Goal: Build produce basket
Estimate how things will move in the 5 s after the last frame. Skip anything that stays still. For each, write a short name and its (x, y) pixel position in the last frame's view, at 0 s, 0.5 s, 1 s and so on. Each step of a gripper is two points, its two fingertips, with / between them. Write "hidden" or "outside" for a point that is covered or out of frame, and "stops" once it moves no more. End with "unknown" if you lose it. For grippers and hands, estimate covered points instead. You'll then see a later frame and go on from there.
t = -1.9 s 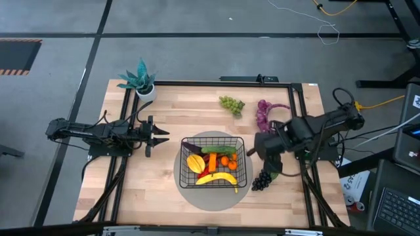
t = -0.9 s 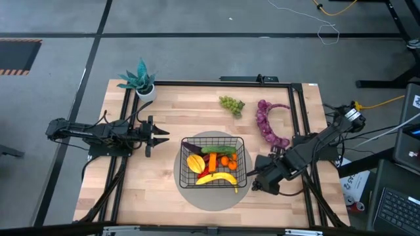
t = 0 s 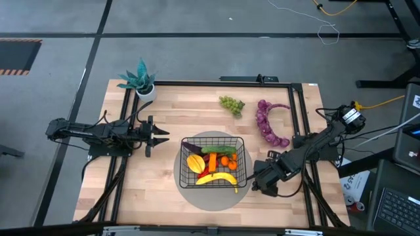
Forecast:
black grape bunch: (264, 180) (264, 180) (264, 180) hidden hidden (265, 171) (261, 153) (252, 138) (230, 150) (223, 155) (223, 156)
robot's right gripper: (265, 181)/(266, 172) (262, 179)/(264, 170) (263, 180)/(266, 172) (264, 180)/(268, 173) (266, 179)/(268, 177) (271, 176)/(273, 174) (266, 153)/(268, 151) (252, 135)/(254, 133) (228, 152)/(229, 149) (224, 155)/(226, 152) (225, 155)/(226, 153)

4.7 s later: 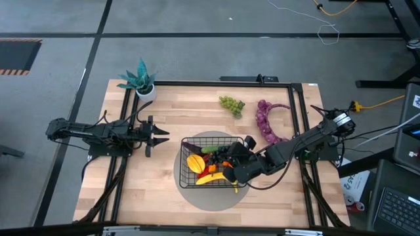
robot's right gripper: (225, 155)/(226, 153) (225, 155)/(226, 153) (225, 159)/(226, 156) (223, 161)/(227, 153) (223, 161)/(228, 152) (222, 155)/(228, 146) (229, 121)/(235, 113) (237, 104)/(243, 98) (231, 103)/(237, 98) (228, 108)/(233, 103) (230, 112)/(235, 107)

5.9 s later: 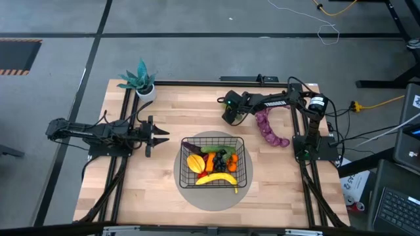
green grape bunch: (232, 106) (233, 106) (233, 107) (223, 108) (203, 131) (201, 151) (198, 155) (194, 160) stops
robot's right gripper: (230, 114)/(235, 109) (232, 113)/(234, 111) (232, 111)/(234, 110) (220, 111)/(221, 109) (203, 136)/(203, 134) (204, 156)/(204, 153) (203, 161)/(201, 154) (202, 166)/(199, 152) (211, 149)/(210, 137) (220, 140)/(222, 128) (228, 134)/(230, 122)

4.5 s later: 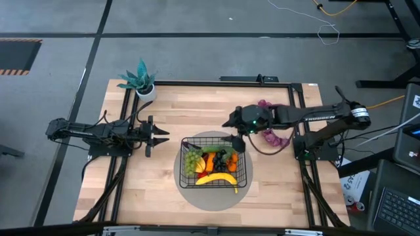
string of purple onions: (270, 123) (270, 123) (270, 123) (270, 123) (270, 124) (274, 127) (278, 129) (277, 128) (274, 125) (264, 115) (242, 106)
robot's right gripper: (220, 140)/(222, 128) (228, 134)/(230, 122) (241, 117)/(247, 106) (254, 106)/(263, 99) (258, 117)/(268, 112) (263, 123)/(274, 119) (268, 131)/(278, 128) (264, 131)/(275, 128) (264, 132)/(271, 130) (255, 121)/(262, 117) (234, 117)/(238, 111)

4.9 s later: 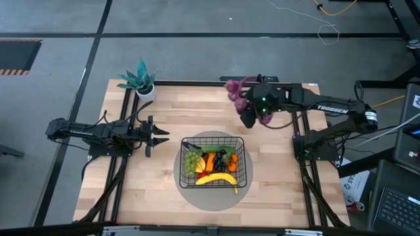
string of purple onions: (246, 101) (226, 127) (218, 153) (215, 165) stops
robot's right gripper: (239, 113)/(244, 107) (223, 141)/(224, 133) (214, 171)/(215, 163) (218, 186)/(217, 178) (218, 179)/(218, 171) (216, 179)/(216, 169) (215, 177)/(216, 166) (217, 181)/(217, 170) (204, 156)/(207, 143) (207, 156)/(210, 143) (208, 154)/(211, 140)

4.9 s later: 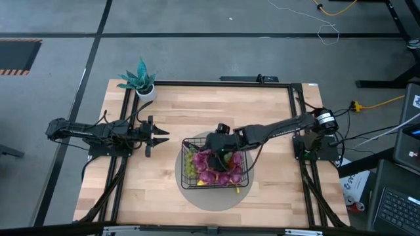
robot's right gripper: (206, 155)/(209, 141) (215, 155)/(217, 140) (239, 148)/(240, 132) (265, 143)/(266, 127) (258, 155)/(256, 140) (254, 161)/(250, 147) (255, 155)/(249, 142) (265, 154)/(259, 142) (265, 152)/(261, 139) (261, 147)/(260, 134) (260, 147)/(258, 135)

